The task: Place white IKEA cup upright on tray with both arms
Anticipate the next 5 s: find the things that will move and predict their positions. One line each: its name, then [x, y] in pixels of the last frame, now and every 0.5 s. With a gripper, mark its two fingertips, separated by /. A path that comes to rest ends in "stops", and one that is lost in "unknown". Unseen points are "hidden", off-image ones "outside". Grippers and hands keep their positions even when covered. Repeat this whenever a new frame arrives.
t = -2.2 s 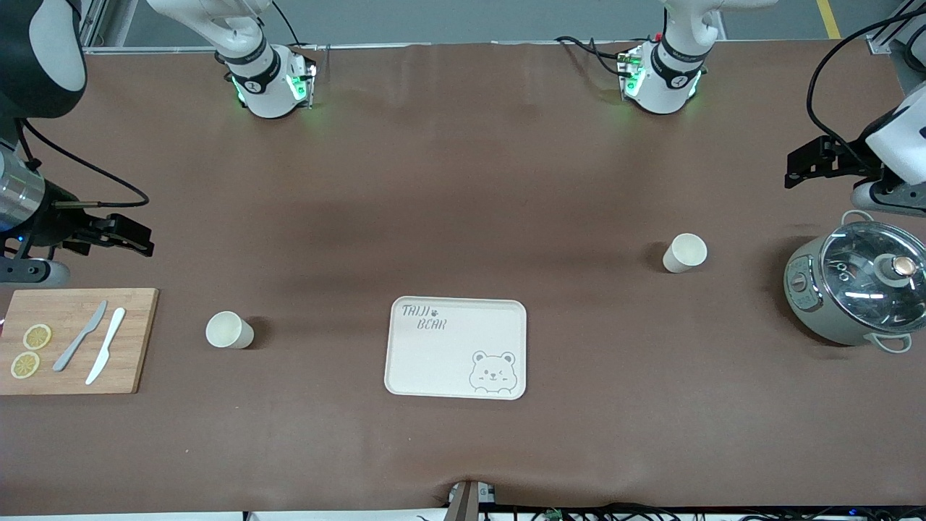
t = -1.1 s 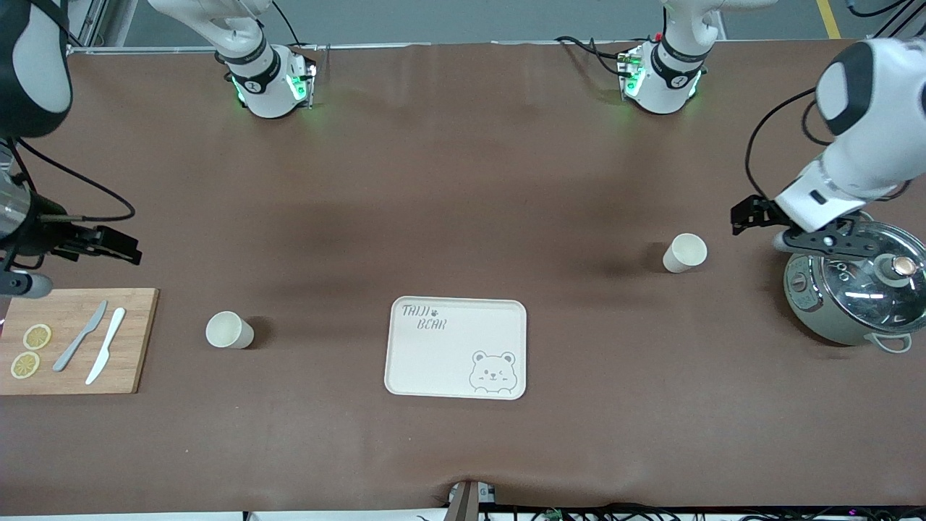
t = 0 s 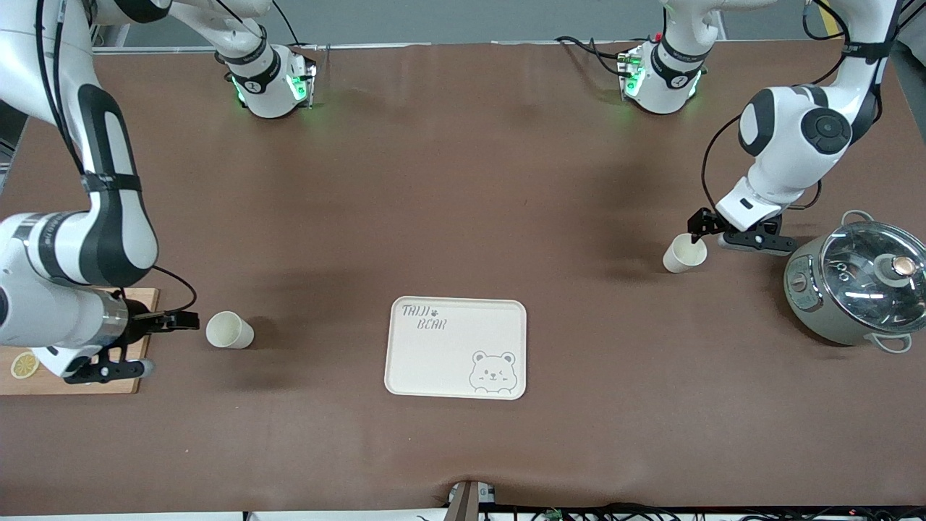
white cup: [684, 253] [684, 253] [684, 253] [684, 253] [684, 253] [684, 255] [664, 267] [639, 281] [584, 295] [532, 299] [507, 311]
robot's left gripper: [697, 237]/[740, 243] [702, 245]/[743, 252] [698, 251]/[737, 257] [696, 251]/[735, 258] [692, 256]/[711, 259] [697, 259]/[699, 259] [689, 269]/[691, 269] [657, 284]/[659, 284] [592, 295]/[594, 295] [543, 295]/[544, 295] [518, 309]/[519, 309]
robot's right gripper: [151, 330]/[196, 325] [165, 340]/[207, 330] [160, 343]/[201, 330] [168, 342]/[207, 329] [173, 346]/[212, 333] [180, 344]/[219, 332] [189, 343]/[227, 330] [191, 343]/[229, 330] [202, 342]/[227, 333] [215, 338]/[217, 338] [217, 338]/[219, 338]

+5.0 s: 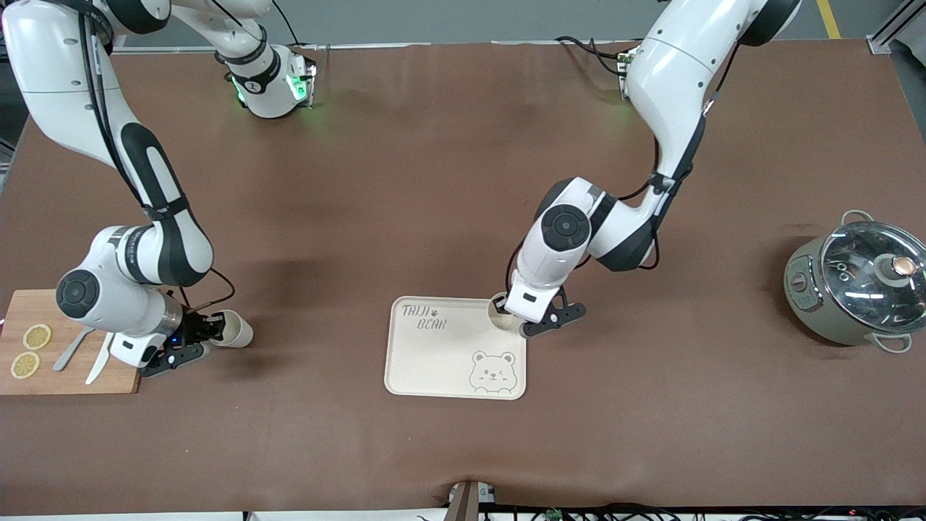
white cup: [230, 329] [268, 321] [308, 314] [362, 308] [390, 313] [410, 321] [418, 327] [422, 331] stops
robot's left gripper: [516, 309]/[518, 308] [511, 314]/[512, 314] [508, 318]/[511, 317] [499, 321]/[527, 310] [503, 316]/[540, 300] [526, 309]/[566, 292] [638, 320]/[686, 304] [719, 298]/[774, 285] [780, 263]/[843, 252] [807, 221]/[876, 213] [801, 216]/[869, 213]
robot's right gripper: [219, 338]/[220, 337] [232, 330]/[233, 330] [296, 315]/[298, 315] [355, 302]/[357, 302] [389, 308]/[390, 309] [400, 320]/[401, 320] [410, 323]/[411, 324] [413, 328]/[414, 328] [414, 328]/[415, 329] [411, 327]/[417, 330] [397, 320]/[428, 335]

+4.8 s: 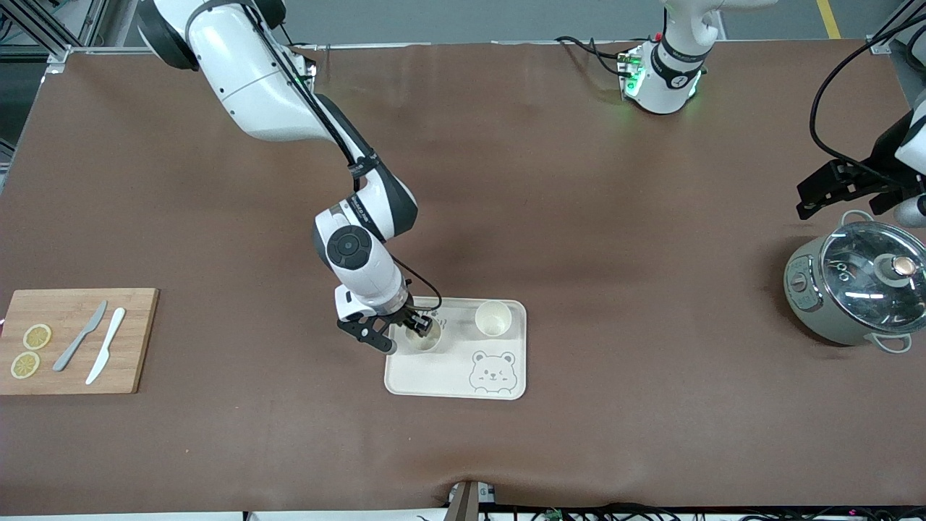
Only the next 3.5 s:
robot's left gripper: [803, 214]/[871, 209] [793, 219]/[860, 219] [789, 200]/[855, 205] stops
robot's right gripper: [404, 324]/[423, 333] [394, 321]/[428, 336] [381, 306]/[418, 323] [314, 276]/[359, 291] [202, 243]/[253, 252] [97, 239]/[150, 242] [75, 241]/[132, 244] [76, 242]/[133, 245]

